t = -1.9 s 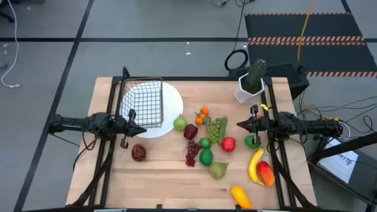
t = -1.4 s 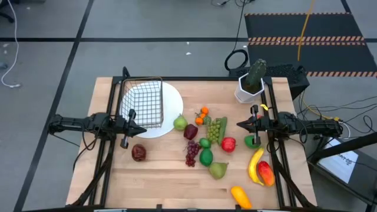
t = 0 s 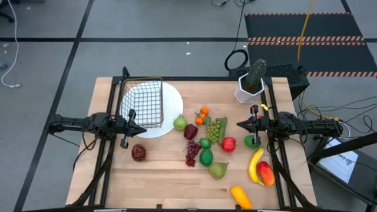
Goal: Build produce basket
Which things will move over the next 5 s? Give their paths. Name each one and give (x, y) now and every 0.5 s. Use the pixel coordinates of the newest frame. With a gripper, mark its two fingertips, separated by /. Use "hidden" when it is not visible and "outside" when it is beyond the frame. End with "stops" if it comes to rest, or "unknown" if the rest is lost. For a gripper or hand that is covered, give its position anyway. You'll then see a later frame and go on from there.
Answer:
robot's left gripper: (147, 132)/(147, 132) (147, 132)/(147, 132) (147, 132)/(147, 132) (147, 132)/(147, 132) (147, 132)/(147, 132) (147, 132)/(147, 132) (147, 132)/(147, 132) (147, 132)/(147, 132) (145, 127)/(145, 127) (136, 116)/(136, 117) (136, 104)/(136, 105)
robot's right gripper: (236, 125)/(236, 125) (236, 125)/(236, 125) (236, 125)/(236, 125) (236, 125)/(236, 125) (236, 124)/(236, 124) (239, 119)/(239, 119) (232, 106)/(232, 106) (224, 101)/(224, 101) (222, 103)/(222, 103) stops

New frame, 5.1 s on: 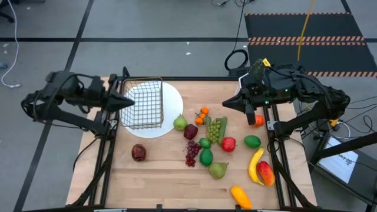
red-orange mango: (266, 173) (266, 173) (266, 173) (266, 173) (266, 173) (266, 173) (266, 173) (266, 173) (265, 177) (249, 171) (226, 143)
robot's left gripper: (139, 104)/(139, 104) (162, 109)/(162, 109) (168, 119)/(168, 119) (167, 123)/(167, 123) (167, 123)/(167, 123) (167, 121)/(167, 121) (168, 118)/(168, 118) (168, 117)/(168, 118) (168, 117)/(168, 118) (168, 117)/(168, 117) (169, 112)/(169, 112)
robot's right gripper: (222, 105)/(222, 105) (227, 130)/(227, 130) (238, 161)/(239, 160) (247, 175)/(253, 173) (250, 173)/(258, 171) (258, 172)/(266, 169) (262, 170)/(273, 165) (259, 171)/(270, 166) (258, 174)/(267, 171) (246, 171)/(253, 170) (222, 131)/(221, 134)

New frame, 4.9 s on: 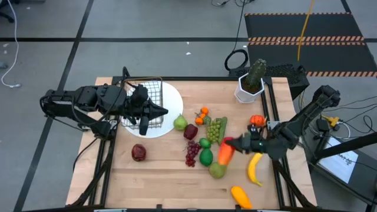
red-orange mango: (226, 151) (225, 108) (227, 96) (227, 95) (227, 95) (227, 95) (225, 100) (223, 104) (218, 106) (212, 109) (210, 110)
robot's left gripper: (169, 112)/(169, 112) (169, 110)/(169, 110) (172, 95)/(172, 95) (172, 93)/(172, 93) (172, 93)/(172, 93) (172, 93)/(172, 93) (171, 90)/(172, 91) (178, 93)/(181, 97) (194, 99)/(197, 106) (207, 109)/(209, 118) (211, 113)/(213, 120)
robot's right gripper: (224, 140)/(225, 143) (231, 100)/(227, 98) (230, 92)/(227, 84) (228, 101)/(227, 86) (227, 102)/(229, 84) (226, 102)/(227, 85) (226, 101)/(225, 87) (224, 98)/(220, 92) (219, 99)/(216, 94) (211, 103)/(210, 97) (209, 104)/(208, 98)

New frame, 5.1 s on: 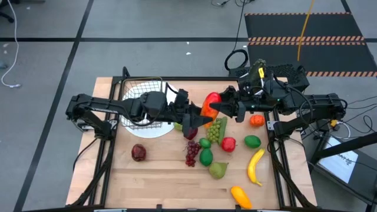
red-orange mango: (210, 110) (189, 101) (167, 92) (150, 85) hidden hidden (137, 100) stops
robot's left gripper: (211, 113)/(213, 119) (204, 106)/(205, 113) (175, 88)/(179, 96) (138, 86)/(148, 92) (128, 87)/(138, 92) (129, 96)/(139, 100) (128, 97)/(138, 100) (128, 96)/(142, 100) (139, 84)/(150, 87) (145, 83)/(153, 86) (161, 99)/(166, 101)
robot's right gripper: (209, 104)/(208, 98) (222, 98)/(219, 89) (235, 94)/(232, 82) (233, 85)/(238, 73) (238, 70)/(246, 61) (233, 69)/(241, 61) (232, 68)/(242, 60) (232, 65)/(242, 58) (230, 68)/(239, 62) (222, 88)/(228, 81) (228, 125)/(233, 118)

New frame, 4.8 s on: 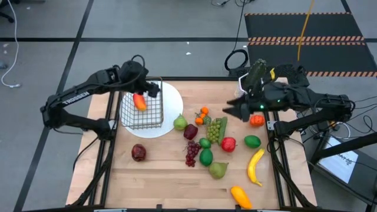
red pomegranate: (229, 144) (229, 144) (229, 144) (229, 144) (228, 144) (228, 145) (227, 146) (227, 147) (226, 149) (226, 151) (226, 153)
robot's left gripper: (155, 89)/(161, 91) (163, 121)/(167, 123) (166, 141)/(168, 143) (169, 142)/(171, 144) (170, 136)/(173, 138) stops
robot's right gripper: (223, 112)/(227, 105) (239, 136)/(245, 127) (244, 146)/(246, 133) (240, 154)/(239, 144) (238, 150)/(237, 143) (236, 148)/(236, 143) (235, 145)/(235, 141) (233, 147)/(233, 142) (232, 146)/(232, 146) (233, 150)/(233, 149) (235, 152)/(235, 147)

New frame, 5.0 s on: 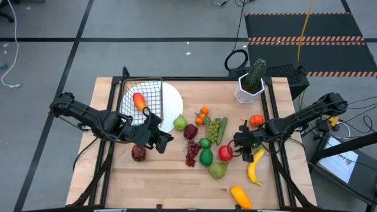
red pomegranate: (226, 153) (226, 153) (227, 153) (228, 153) (227, 153) (227, 151) (224, 142) (221, 133) (217, 124) (214, 115) (216, 99)
robot's left gripper: (172, 136)/(174, 138) (172, 136)/(174, 138) (172, 136)/(174, 138) (172, 136)/(174, 138) (172, 136)/(174, 138) (172, 134)/(174, 136) (172, 133)/(175, 135) (181, 117)/(183, 120) (186, 104)/(189, 109) stops
robot's right gripper: (235, 152)/(235, 147) (237, 152)/(236, 147) (237, 155)/(237, 150) (236, 156)/(235, 152) (234, 156)/(234, 155) (234, 155)/(234, 155) (230, 156)/(230, 156) (227, 146)/(227, 146) (223, 131)/(223, 131) (219, 121)/(219, 121) (221, 103)/(221, 103)

